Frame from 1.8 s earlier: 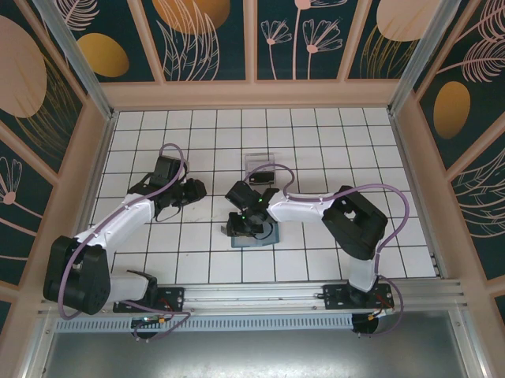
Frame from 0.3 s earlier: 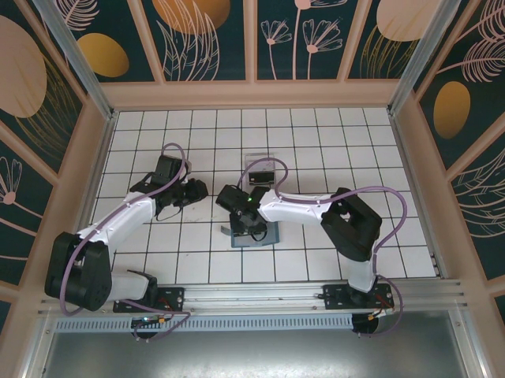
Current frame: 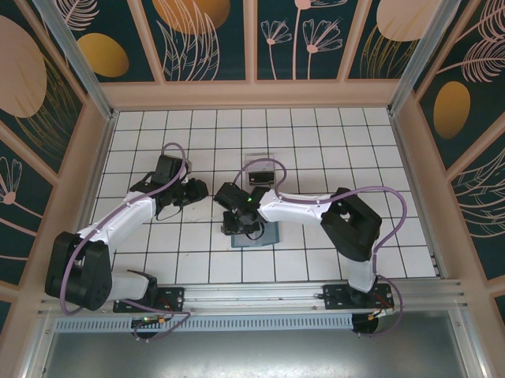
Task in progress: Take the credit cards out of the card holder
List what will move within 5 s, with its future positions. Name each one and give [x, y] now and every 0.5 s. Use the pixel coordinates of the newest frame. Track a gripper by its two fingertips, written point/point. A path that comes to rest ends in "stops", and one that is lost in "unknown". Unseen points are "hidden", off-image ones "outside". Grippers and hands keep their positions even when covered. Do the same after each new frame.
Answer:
blue card holder: [255, 232] [255, 232] [255, 232] [259, 232] [263, 232] [267, 232] [267, 232] [267, 232] [254, 228] stops
pale pink credit card: [244, 232] [244, 232] [245, 232] [249, 232] [253, 232] [257, 232] [259, 231] [259, 231] [246, 227] stops
left gripper: [205, 193]/[206, 195] [205, 193]/[206, 195] [205, 193]/[206, 195] [205, 192]/[206, 195] [206, 192]/[206, 194] [206, 191]/[207, 194] [213, 190]/[214, 193] [232, 198]/[233, 200] [234, 201]/[234, 203] [238, 210]/[239, 212] [240, 218]/[241, 220]
right gripper: [230, 231]/[230, 228] [230, 233]/[231, 230] [236, 233]/[237, 230] [241, 233]/[242, 230] [246, 233]/[247, 229] [252, 232]/[252, 229] [261, 232]/[261, 229] [275, 234]/[276, 231] [267, 231]/[267, 228] [265, 226]/[266, 220] [254, 219]/[256, 211]

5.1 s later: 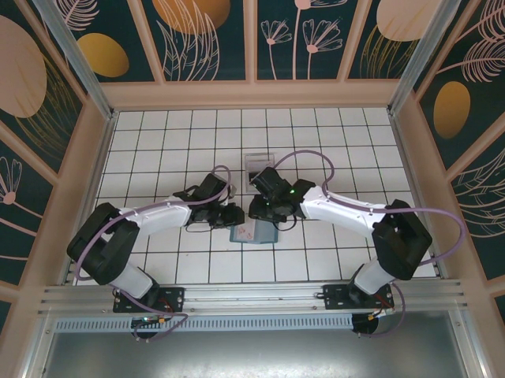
pale pink credit card: [246, 227] [246, 227] [246, 227] [247, 227] [248, 227] [251, 227] [251, 227] [250, 227] [250, 227] [250, 227] [257, 226]
right gripper: [251, 217]/[253, 209] [250, 221]/[253, 213] [250, 225]/[252, 217] [249, 226]/[251, 220] [248, 225]/[250, 220] [252, 225]/[254, 220] [254, 225]/[256, 220] [254, 226]/[256, 221] [255, 226]/[256, 223] [257, 226]/[257, 224] [264, 224]/[265, 222]

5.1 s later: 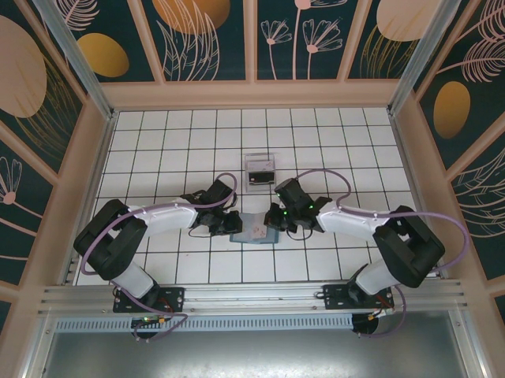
pale pink credit card: [259, 225] [268, 211] [267, 189] [264, 170] [261, 161] [260, 162] stops
left gripper: [238, 227]/[239, 229] [237, 229]/[238, 232] [236, 226]/[237, 228] [236, 224]/[237, 226] [235, 223]/[236, 225] [235, 222]/[236, 224] [235, 221]/[236, 224] [235, 220]/[236, 223] [234, 220]/[235, 222] [233, 218]/[234, 221] [221, 211]/[222, 214]
right gripper: [266, 224]/[267, 221] [271, 211]/[272, 209] [270, 191]/[271, 189] [268, 172]/[270, 170] [266, 158]/[267, 157] [264, 160]/[266, 158] [263, 163]/[265, 161] [262, 165]/[264, 161] [257, 157]/[260, 152] [254, 169]/[254, 162] [243, 198]/[243, 191]

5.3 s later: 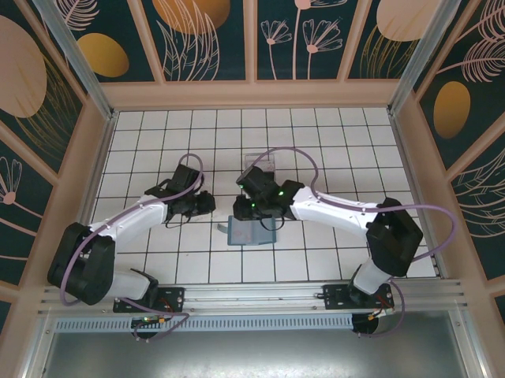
right gripper: [236, 217]/[236, 210] [229, 227]/[229, 223] [225, 230]/[226, 227] [226, 231]/[227, 228] [229, 231]/[230, 228] [230, 232]/[231, 229] [230, 233]/[231, 230] [230, 234]/[231, 231] [235, 234]/[236, 231] [239, 234]/[240, 231] [243, 234]/[244, 231]

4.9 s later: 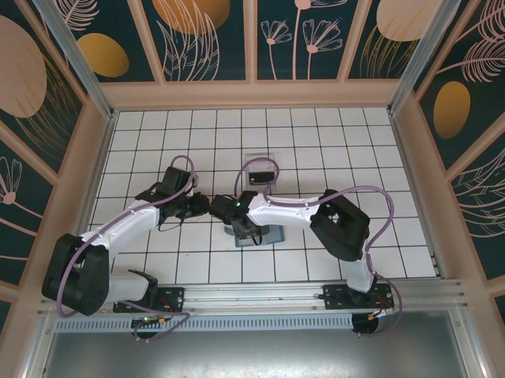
left gripper: [207, 207]/[208, 209] [208, 207]/[209, 209] [211, 206]/[211, 208] [217, 206]/[218, 208] [224, 206]/[225, 209] [231, 213]/[232, 215] [238, 224]/[239, 226] [243, 232]/[244, 235] stops
right gripper: [242, 234]/[243, 231] [247, 234]/[247, 231] [252, 234]/[253, 231] [256, 235]/[257, 232] [260, 236]/[261, 233] [262, 234]/[263, 231] [263, 232]/[264, 227] [261, 228]/[262, 221] [253, 227]/[253, 220] [254, 229]/[255, 222] [255, 230]/[257, 224]

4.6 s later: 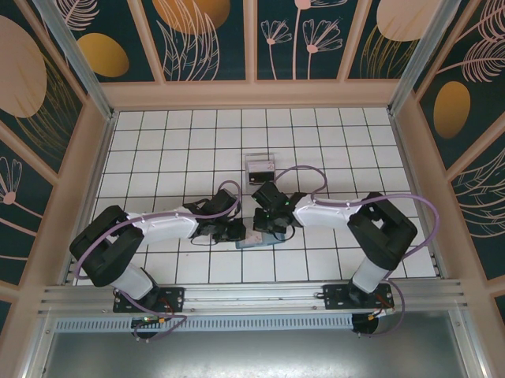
pink patterned credit card: [253, 231] [253, 231] [253, 231] [253, 231] [255, 230] [262, 229] [271, 227] [274, 221] [277, 213] [274, 200] hidden
left gripper: [242, 233]/[243, 235] [242, 233]/[243, 235] [242, 233]/[243, 235] [242, 233]/[243, 235] [242, 233]/[243, 235] [242, 233]/[243, 235] [242, 233]/[243, 235] [238, 233]/[239, 235] [233, 232]/[234, 234] [234, 230]/[235, 232] [230, 225]/[231, 228]
right gripper: [255, 230]/[256, 223] [255, 230]/[257, 224] [255, 229]/[257, 225] [256, 229]/[257, 226] [260, 229]/[260, 226] [268, 227]/[269, 225] [275, 226]/[276, 223] [277, 220]/[278, 218] [277, 212]/[278, 209] [275, 205]/[277, 202] [271, 188]/[273, 186]

